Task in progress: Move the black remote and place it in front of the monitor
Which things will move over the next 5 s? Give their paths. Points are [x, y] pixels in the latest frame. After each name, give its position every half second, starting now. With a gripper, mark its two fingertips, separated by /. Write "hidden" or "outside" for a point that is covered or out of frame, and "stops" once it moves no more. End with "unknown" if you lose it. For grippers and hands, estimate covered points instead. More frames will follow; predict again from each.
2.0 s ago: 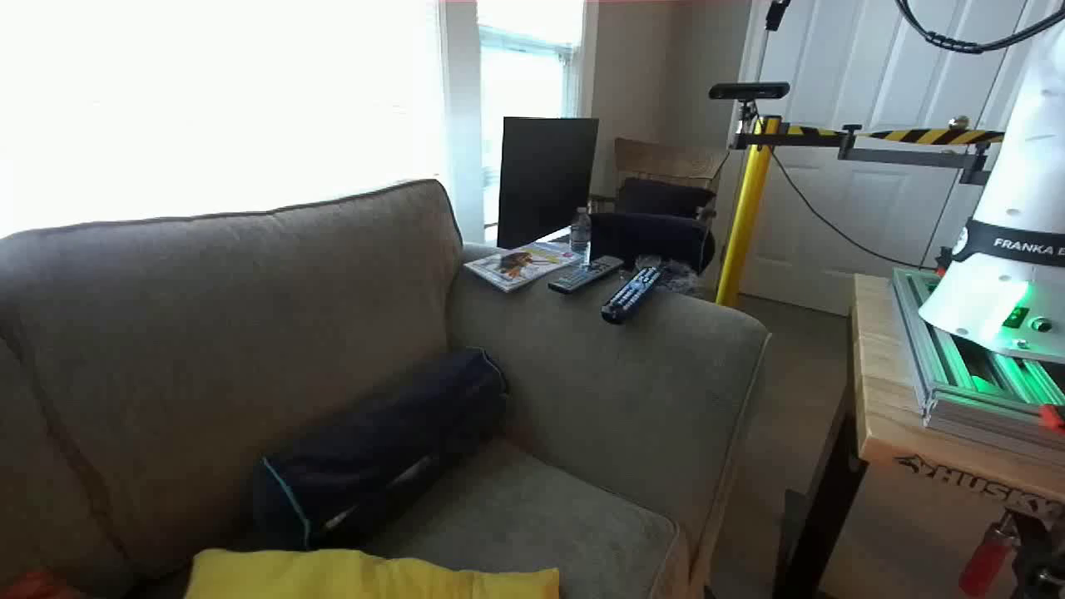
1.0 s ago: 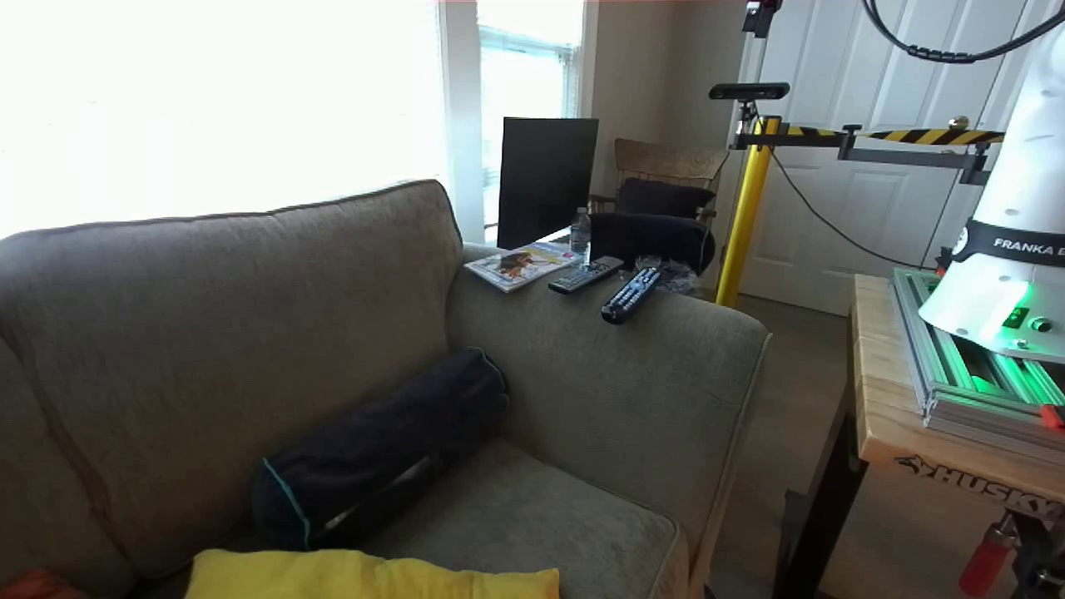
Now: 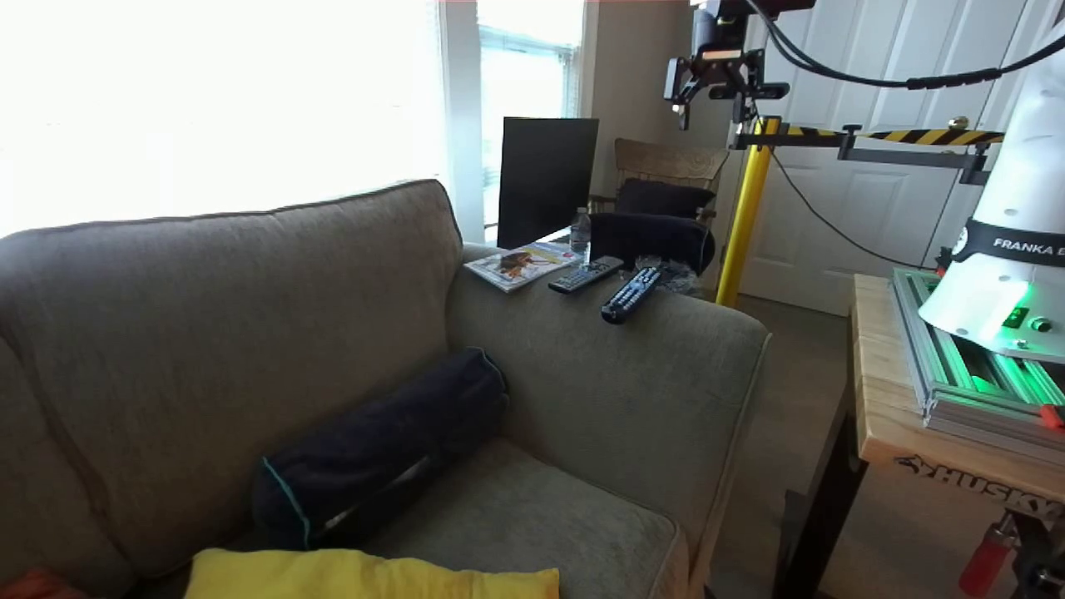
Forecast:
gripper: [733, 121]/[684, 128] [735, 134]/[684, 141] [732, 204]/[679, 219] [707, 242]/[658, 258] [675, 251]/[627, 266] [666, 251]/[618, 261] [679, 259]/[630, 270] [653, 264]/[606, 269] [653, 275]/[607, 278] [659, 292]/[613, 296] [650, 299]/[614, 301]

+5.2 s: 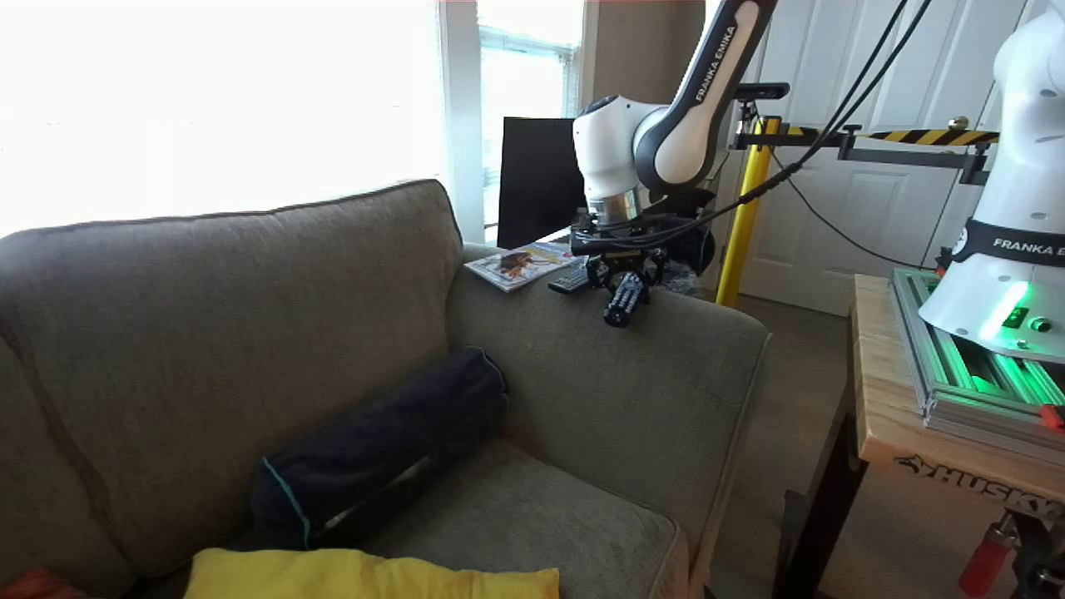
black remote: [627, 293] [633, 282] [639, 263] [644, 246] [649, 230] [652, 218] [648, 218] [638, 225] [630, 239] [628, 247] [625, 256]
gripper: [646, 301]/[618, 302] [645, 300]/[623, 301] [656, 275]/[634, 275] [667, 250]/[650, 248] [666, 237]/[647, 237] [662, 232]/[642, 234] [658, 230]/[638, 233] [641, 228]/[625, 233] [626, 242]/[614, 250] [621, 248]/[612, 257] [611, 252]/[605, 262]

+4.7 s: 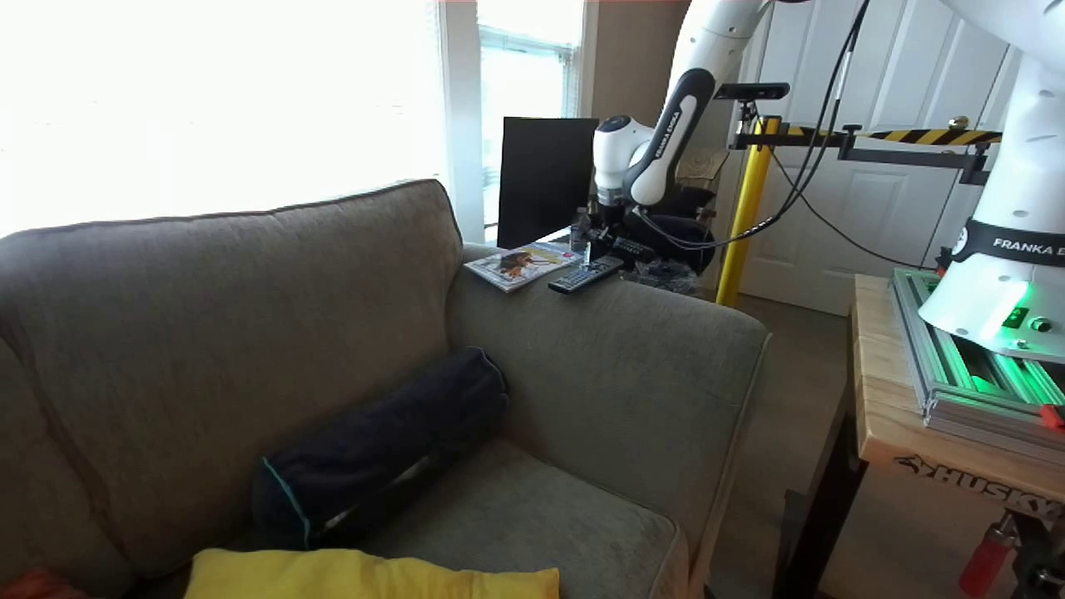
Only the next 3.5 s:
gripper: [620, 247]/[611, 257] [606, 256]/[603, 266] [603, 275]/[602, 286] [608, 291]/[605, 301] [607, 292]/[602, 305] [608, 270]/[599, 289] [609, 249]/[599, 267] [623, 237]/[609, 252]

